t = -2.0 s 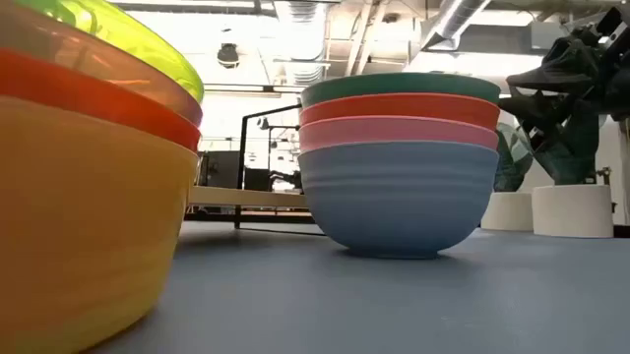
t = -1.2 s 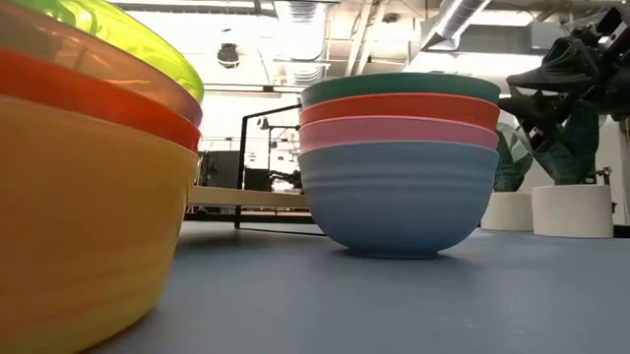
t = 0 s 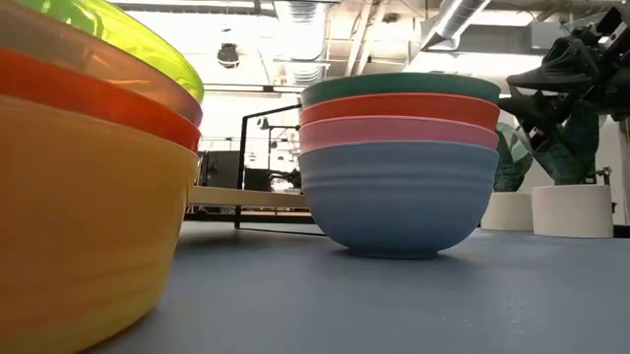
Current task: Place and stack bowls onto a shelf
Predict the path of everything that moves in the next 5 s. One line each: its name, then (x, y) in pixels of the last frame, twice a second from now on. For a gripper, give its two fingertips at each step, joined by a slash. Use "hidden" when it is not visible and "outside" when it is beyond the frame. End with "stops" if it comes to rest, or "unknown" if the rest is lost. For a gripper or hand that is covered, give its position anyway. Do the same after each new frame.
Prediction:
robot's left gripper: (39, 114)/(77, 63) (70, 107)/(98, 56) (66, 130)/(98, 81) (112, 153)/(137, 110) (110, 165)/(136, 122) outside outside outside (127, 75)/(110, 37) (82, 65)/outside (47, 96)/outside
robot's right gripper: (511, 82)/(498, 103) (511, 79)/(498, 100) (511, 57)/(498, 85) (511, 55)/(498, 83) (510, 55)/(498, 84) (511, 49)/(499, 78) (511, 50)/(499, 79) (509, 63)/(498, 92) (507, 76)/(498, 103) stops

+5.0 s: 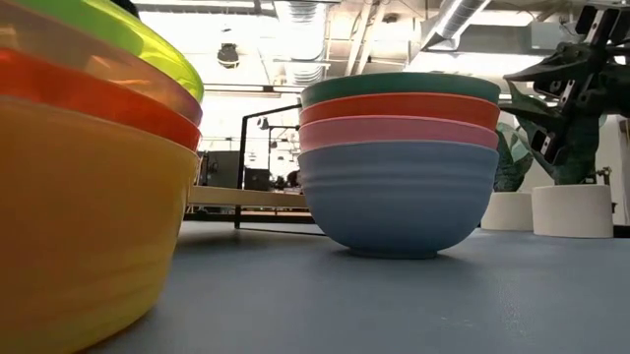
translucent lime green bowl: (69, 108) (69, 108) (69, 108) (62, 109) (41, 102) (74, 64) (74, 44) (93, 47) (64, 12) (36, 63) (8, 115)
translucent purple bowl: (69, 143) (69, 143) (69, 143) (62, 144) (41, 139) (84, 98) (118, 149) (192, 177) stops
translucent orange bowl: (69, 177) (69, 177) (69, 177) (61, 178) (41, 173) (89, 123) (126, 172) (191, 201) stops
frosted yellow bowl: (69, 218) (69, 218) (69, 218) (61, 218) (41, 207) (91, 148) (135, 197) (189, 226) stops
robot's left gripper: (47, 96)/outside (20, 129)/outside (19, 126)/outside outside outside (84, 81)/(84, 81) (98, 62)/(98, 62) (128, 71)/(128, 71) (96, 13)/(96, 13) (26, 59)/(26, 59) outside

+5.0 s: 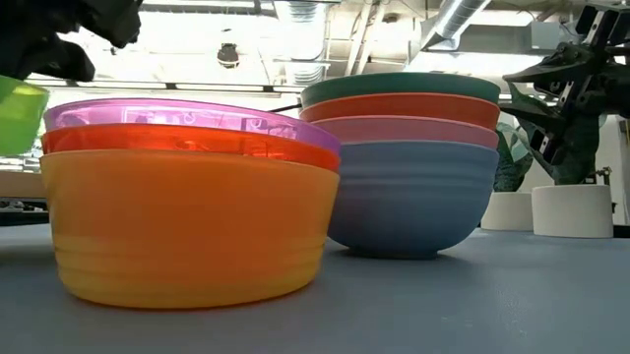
translucent lime green bowl: (8, 115) (11, 114) (15, 112) (12, 129) stops
robot's left gripper: outside outside outside outside (4, 129)/outside (154, 45)/(150, 19) (220, 102)/(218, 84) (235, 115)/(229, 98) (241, 133)/(234, 119) (244, 147)/(236, 135) (239, 163)/(232, 150)

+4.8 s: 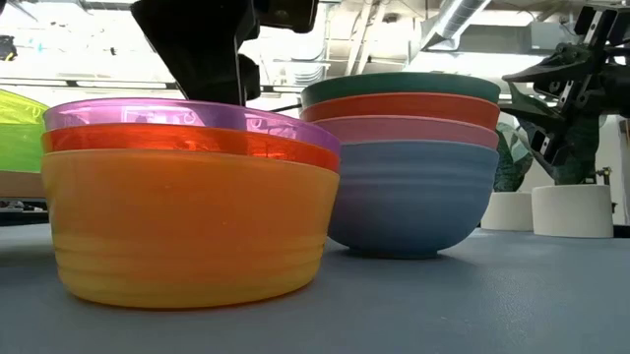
translucent purple bowl: (192, 177) (192, 177) (189, 176) (187, 176) (184, 175) (185, 175) (186, 175) (187, 175) (204, 175) (216, 174) (231, 183)
translucent orange bowl: (191, 201) (191, 201) (188, 200) (186, 200) (183, 200) (184, 200) (185, 200) (186, 200) (205, 195) (218, 191) (229, 203)
frosted yellow bowl: (189, 226) (189, 226) (186, 226) (184, 227) (181, 227) (182, 227) (184, 227) (185, 227) (205, 216) (221, 208) (227, 223)
robot's left gripper: (241, 162)/(234, 149) (237, 162)/(234, 158) (225, 158)/(225, 158) (236, 145)/(233, 140) (237, 167)/(232, 156) (240, 166)/(236, 161) (240, 181)/(236, 175) (234, 172)/(234, 172) (235, 146)/(235, 146) (225, 117)/(225, 117) (211, 86)/(211, 86)

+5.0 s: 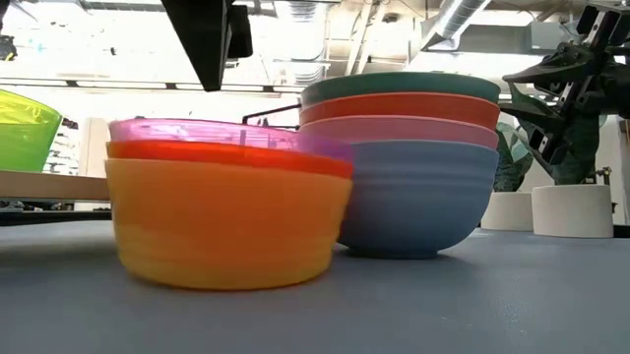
translucent purple bowl: (231, 183) (231, 183) (231, 183) (231, 183) (225, 181) (222, 181) (205, 180) (205, 146) (213, 96) (230, 63) (255, 50)
translucent orange bowl: (229, 203) (231, 204) (231, 204) (231, 204) (224, 204) (222, 204) (204, 202) (204, 167) (212, 117) (229, 83) (254, 124)
frosted yellow bowl: (227, 223) (230, 225) (230, 225) (230, 225) (223, 226) (220, 226) (203, 226) (203, 189) (210, 138) (227, 102) (254, 144)
robot's left gripper: (211, 86)/(211, 86) (246, 107)/(242, 100) (245, 148)/(237, 137) (244, 168)/(235, 158) (244, 171)/(244, 171) (243, 175)/(234, 161) (237, 179)/(236, 177) (238, 168)/(238, 168) (248, 134)/(248, 134) (254, 117)/(254, 117) (273, 84)/(273, 84)

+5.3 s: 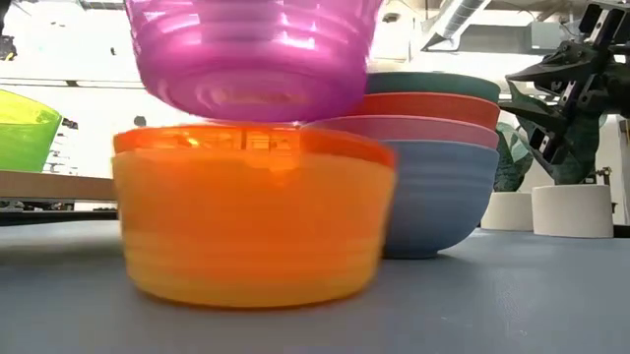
translucent purple bowl: (256, 44) (138, 18) (39, 25) (15, 61) (14, 81) (13, 102) (12, 118) stops
robot's left gripper: (261, 70)/(261, 70) (163, 30)/(163, 30) (40, 22)/(40, 22) outside outside (25, 86)/(2, 68) (198, 28)/(197, 3) (273, 124)/(274, 108) (278, 127)/(275, 111) (289, 131)/(290, 121) (278, 167)/(279, 160)

